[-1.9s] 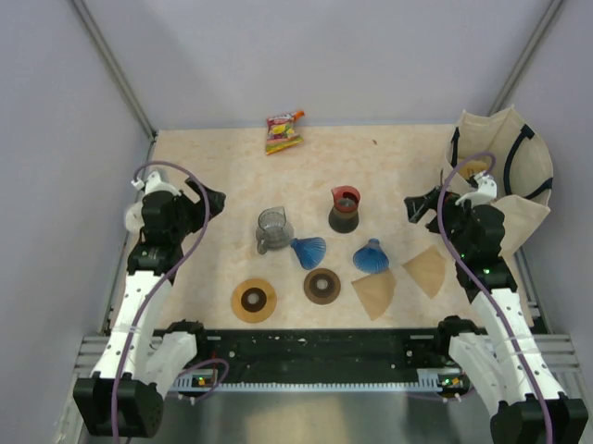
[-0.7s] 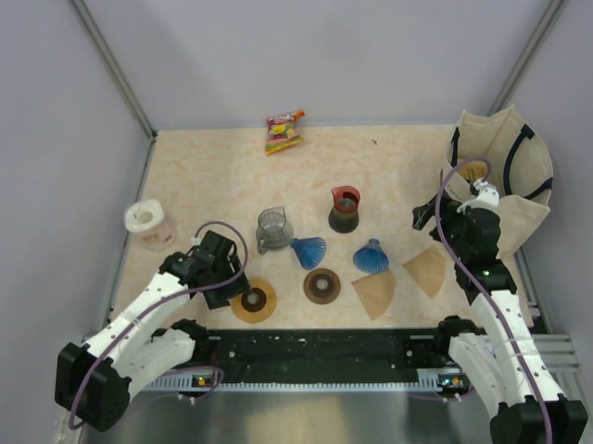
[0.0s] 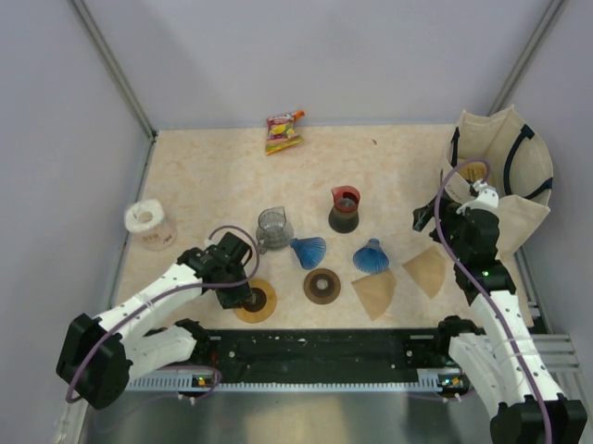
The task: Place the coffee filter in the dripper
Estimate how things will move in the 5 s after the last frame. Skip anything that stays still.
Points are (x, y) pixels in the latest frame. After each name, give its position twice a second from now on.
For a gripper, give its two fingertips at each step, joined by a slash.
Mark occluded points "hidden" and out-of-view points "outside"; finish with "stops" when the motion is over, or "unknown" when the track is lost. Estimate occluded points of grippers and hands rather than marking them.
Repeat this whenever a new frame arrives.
light wooden ring holder: (254, 300) (254, 300) (254, 291) (284, 277) (323, 237) (326, 247) (327, 253) (322, 255) (318, 252) (319, 214) (342, 185)
robot's left gripper: (241, 306)/(251, 301) (245, 301)/(248, 300) (245, 292)/(245, 292) (276, 277)/(276, 277) (320, 232)/(320, 232) (325, 239)/(325, 239) (327, 246)/(327, 246) (326, 244)/(326, 248) (300, 222)/(317, 237) (237, 218)/(268, 213) (209, 213)/(239, 196)
robot's right gripper: (417, 210)/(447, 221) (417, 210)/(447, 221) (416, 210)/(446, 221) (389, 215)/(413, 212) (372, 229)/(379, 212) (346, 243)/(342, 219) (337, 249)/(325, 228) (335, 247)/(334, 246) (336, 248)/(335, 246) (336, 219)/(336, 218) (354, 184)/(355, 185)

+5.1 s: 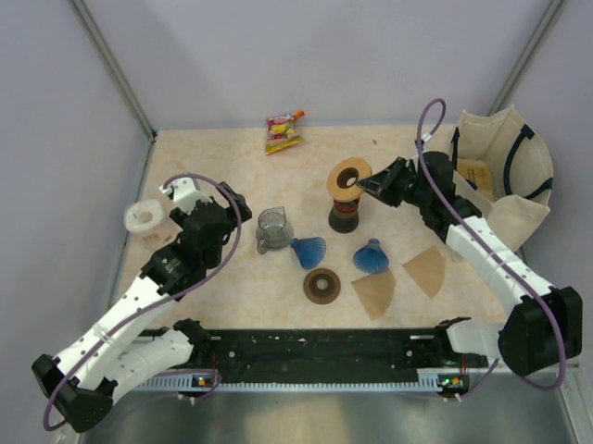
light wooden ring holder: (349, 179) (347, 186) (346, 192) stops
robot's right gripper: (359, 184)/(360, 185) (355, 189)/(355, 190) (356, 196)/(357, 197) (358, 197)/(360, 201) (356, 196)/(365, 212) (369, 204)/(395, 215) (354, 259)/(381, 238) (372, 271)/(384, 244) (369, 258)/(377, 240) (373, 251)/(375, 247) (375, 245)/(375, 244)

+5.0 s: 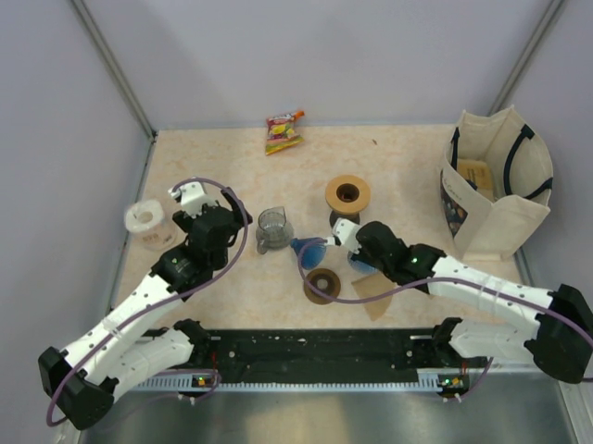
blue ribbed cone dripper: (365, 256) (339, 220) (348, 182) (351, 178) (351, 182) (350, 183) (349, 181) stops
robot's left gripper: (208, 217)/(239, 202) (206, 218)/(238, 203) (207, 218)/(239, 203) (208, 218)/(239, 203) (209, 219)/(240, 204) (209, 219)/(240, 204) (216, 217)/(247, 204) (282, 175)/(311, 169) (322, 172)/(338, 170) (330, 172)/(340, 171) (335, 170)/(335, 170)
robot's right gripper: (374, 245)/(374, 244) (354, 206)/(355, 206) (365, 184)/(365, 184) (367, 181)/(367, 181) (367, 184)/(367, 184) (366, 186)/(367, 187) (365, 183)/(365, 183) (365, 184)/(366, 184) (365, 183)/(365, 183) (364, 183)/(365, 183) (362, 179)/(362, 179)

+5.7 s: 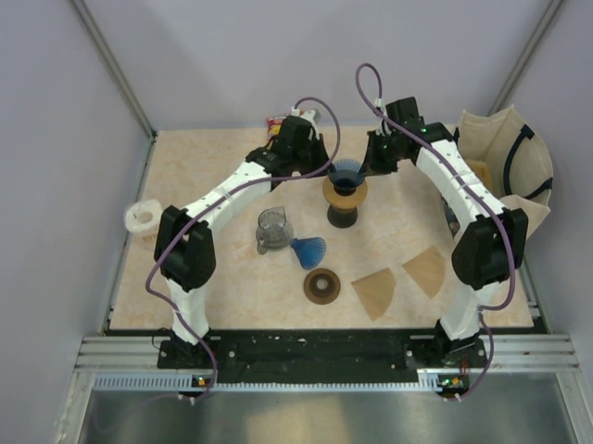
brown paper coffee filter: (375, 292) (375, 292) (375, 292) (375, 292) (375, 292) (375, 292) (375, 292) (375, 292) (375, 292) (378, 288) (371, 272)
robot's left gripper: (333, 170)/(333, 170) (332, 171)/(332, 171) (331, 171)/(333, 171) (328, 174)/(336, 172) (321, 167)/(345, 164) (289, 159)/(320, 158) (232, 210)/(263, 201) (234, 236)/(262, 226) (239, 244)/(267, 236) (240, 244)/(268, 236) (267, 245)/(292, 243)
robot's right gripper: (360, 176)/(361, 176) (360, 178)/(360, 178) (359, 177)/(360, 177) (354, 183)/(357, 183) (350, 174)/(359, 176) (362, 146)/(395, 150) (397, 214)/(430, 224) (381, 272)/(411, 281) (378, 281)/(400, 288) (383, 281)/(391, 283) (368, 269)/(369, 270)

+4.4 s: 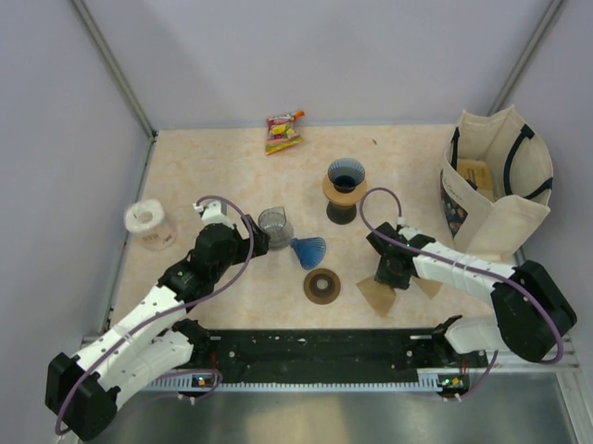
brown paper coffee filter: (379, 291) (373, 277) (364, 255) (353, 242) (348, 242) (339, 243) (336, 249) (334, 251) stops
robot's left gripper: (240, 244)/(268, 236) (260, 244)/(285, 240) (300, 245)/(321, 244) (332, 247)/(345, 248) (341, 247)/(341, 247) (330, 247)/(330, 247) (326, 254)/(326, 254) stops
robot's right gripper: (382, 281)/(393, 284) (372, 274)/(373, 274) (359, 251)/(361, 251) (348, 237)/(349, 237) (341, 235)/(353, 234) (362, 230)/(391, 225) (357, 247)/(384, 237) (353, 255)/(379, 244) (348, 259)/(372, 246) (339, 260)/(360, 244) (342, 258)/(363, 242)

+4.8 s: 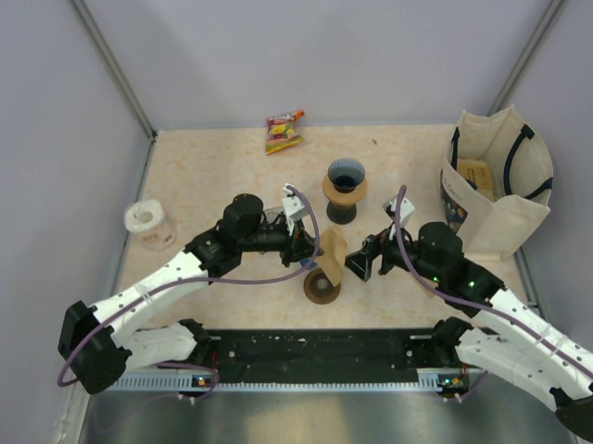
brown paper coffee filter: (332, 255) (333, 254) (334, 252) (333, 252) (333, 252) (331, 256) (332, 258) (333, 255) (342, 241) (343, 237) (339, 234)
robot's left gripper: (323, 252)/(323, 252) (323, 252)/(323, 252) (322, 252)/(322, 252) (322, 252)/(322, 252) (321, 251)/(321, 251) (323, 255)/(323, 255) (325, 254)/(325, 254) (326, 254)/(326, 254) (316, 234)/(327, 259) (321, 237)/(337, 256) (335, 237)/(347, 255)
robot's right gripper: (341, 259)/(362, 243) (343, 258)/(364, 242) (353, 251)/(379, 239) (351, 254)/(375, 241) (346, 260)/(369, 246) (338, 258)/(355, 244) (335, 262)/(346, 246) (338, 258)/(340, 254) (344, 249)/(344, 249) (353, 244)/(354, 244) (334, 238)/(335, 238)

